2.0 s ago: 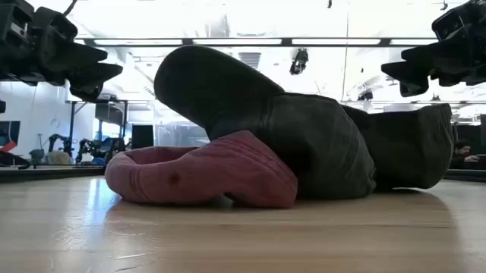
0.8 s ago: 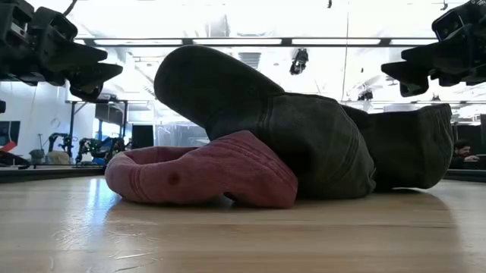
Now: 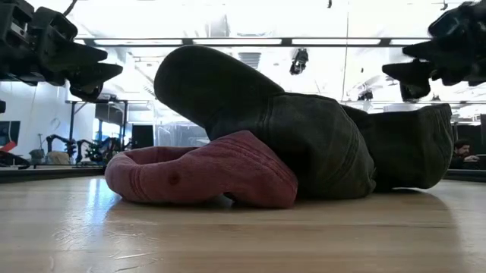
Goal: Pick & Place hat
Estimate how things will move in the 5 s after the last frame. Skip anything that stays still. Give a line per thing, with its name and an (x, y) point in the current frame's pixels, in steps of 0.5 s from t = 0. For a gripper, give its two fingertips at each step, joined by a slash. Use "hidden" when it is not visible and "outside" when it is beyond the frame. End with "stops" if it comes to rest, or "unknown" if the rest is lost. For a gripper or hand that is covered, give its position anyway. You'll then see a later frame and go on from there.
dark gray baseball cap: (381, 146) (381, 146) (381, 146) (381, 146) (381, 146) (381, 146) (386, 146) (331, 64) (335, 52) (325, 96) (326, 134)
dark gray baseball cap: (272, 125) (272, 125) (272, 125) (272, 125) (272, 125) (272, 125) (265, 123) (214, 121) (217, 127) stops
red baseball cap: (203, 173) (203, 173) (203, 173) (203, 173) (203, 173) (203, 173) (196, 172) (178, 174) stops
right gripper: (402, 50)/(382, 68) (383, 45)/(377, 76) (372, 40)/(370, 69) (361, 64)/(369, 86) (325, 97)/(330, 97) (317, 125)/(325, 121) (310, 129)/(314, 129) (308, 8)/(312, 11) (324, 2)/(329, 5) (308, 50)/(312, 52) (309, 91)/(315, 93)

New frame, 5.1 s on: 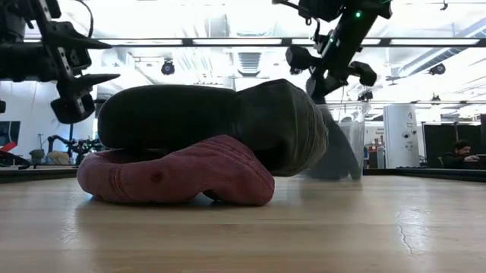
dark gray baseball cap: (327, 142) (320, 147) stops
dark gray baseball cap: (217, 127) (217, 127) (215, 130) (213, 133) (216, 132) (262, 86) (317, 32) (330, 63) (314, 82) (326, 120) (326, 130)
red baseball cap: (178, 174) (178, 174) (178, 175) (178, 177) (178, 176) (162, 173) (139, 173) stops
left gripper: (112, 46)/(120, 75) (117, 49)/(123, 78) (114, 56)/(121, 85) (112, 63)/(119, 92) (110, 67)/(118, 97) (111, 68)/(118, 97) (114, 68)/(118, 98) stops
right gripper: (310, 99)/(316, 101) (269, 41)/(275, 53) (227, 71)/(236, 81) (185, 102)/(197, 108) (172, 109)/(180, 113) (221, 57)/(228, 59) (291, 9)/(295, 9) (305, 30)/(309, 32) (303, 42)/(306, 44) (318, 78)/(321, 80) (306, 61)/(315, 68)

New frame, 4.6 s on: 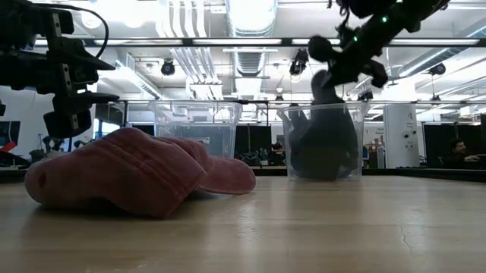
red baseball cap: (139, 173) (139, 173) (139, 173) (139, 173) (118, 170) (91, 167) (90, 148) (175, 85) (237, 55) (225, 91) (213, 127)
clear plastic bin: (195, 140) (195, 140) (195, 140) (195, 140) (195, 140) (195, 140) (195, 140) (195, 140) (213, 140) stops
left gripper: (116, 68)/(119, 97) (117, 66)/(119, 94) (104, 79)/(104, 109) (82, 102)/(79, 134) (88, 126)/(87, 160) (102, 157)/(106, 190) (114, 110)/(118, 129) (164, 13)/(156, 38) outside outside outside
right gripper: (321, 85)/(324, 87) (302, 55)/(312, 63) (275, 88)/(292, 101) (242, 165)/(267, 179) (218, 157)/(238, 174) (193, 150)/(207, 171) (173, 94)/(185, 108) (210, 21)/(216, 28) (249, 17)/(254, 23) (231, 56)/(237, 60) (214, 95)/(220, 98)

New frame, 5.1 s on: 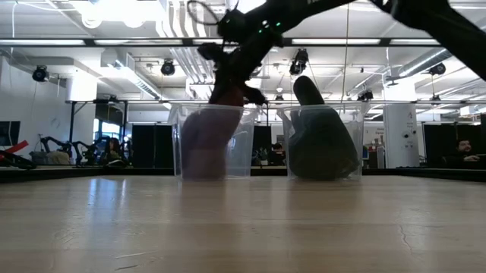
dark gray baseball cap: (319, 149) (319, 149) (319, 149) (319, 149) (319, 149) (320, 149) (326, 149) (332, 149) (337, 149) stops
dark gray baseball cap: (324, 133) (324, 133) (324, 133) (324, 133) (324, 133) (325, 133) (330, 133) (335, 134) stops
red baseball cap: (211, 134) (161, 142) (161, 142) (163, 143) (173, 143) stops
clear plastic bin: (214, 141) (154, 138) (154, 138) (157, 138) (167, 139) stops
clear plastic bin: (324, 141) (324, 141) (324, 141) (324, 141) (324, 141) (325, 141) (331, 141) (337, 141) (341, 141) stops
left gripper: outside outside outside outside outside outside outside outside outside (121, 0)/(129, 3) (109, 0)/(119, 5)
right gripper: (210, 102)/(216, 105) (179, 96)/(194, 97) (194, 100)/(205, 107) (206, 106)/(216, 117) (213, 108)/(227, 120) (234, 86)/(246, 91) (246, 58)/(257, 67) (259, 29)/(267, 42) (282, 13)/(290, 27) (333, 18)/(339, 34) (350, 1)/(349, 12)

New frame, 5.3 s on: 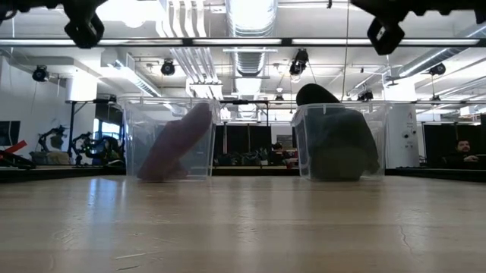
left gripper: (102, 0)/(112, 0) (82, 0)/(101, 11) (94, 30)/(110, 55) (96, 40)/(113, 63) (101, 44)/(118, 64) (114, 57)/(127, 70) stops
right gripper: (355, 0)/(349, 0) (400, 2)/(385, 25) (396, 27)/(384, 46) (392, 41)/(381, 59) (391, 46)/(380, 63) (391, 46)/(380, 63) (393, 43)/(382, 61) (402, 32)/(388, 49) (410, 32)/(392, 47) (413, 44)/(394, 55) (412, 46)/(393, 59)

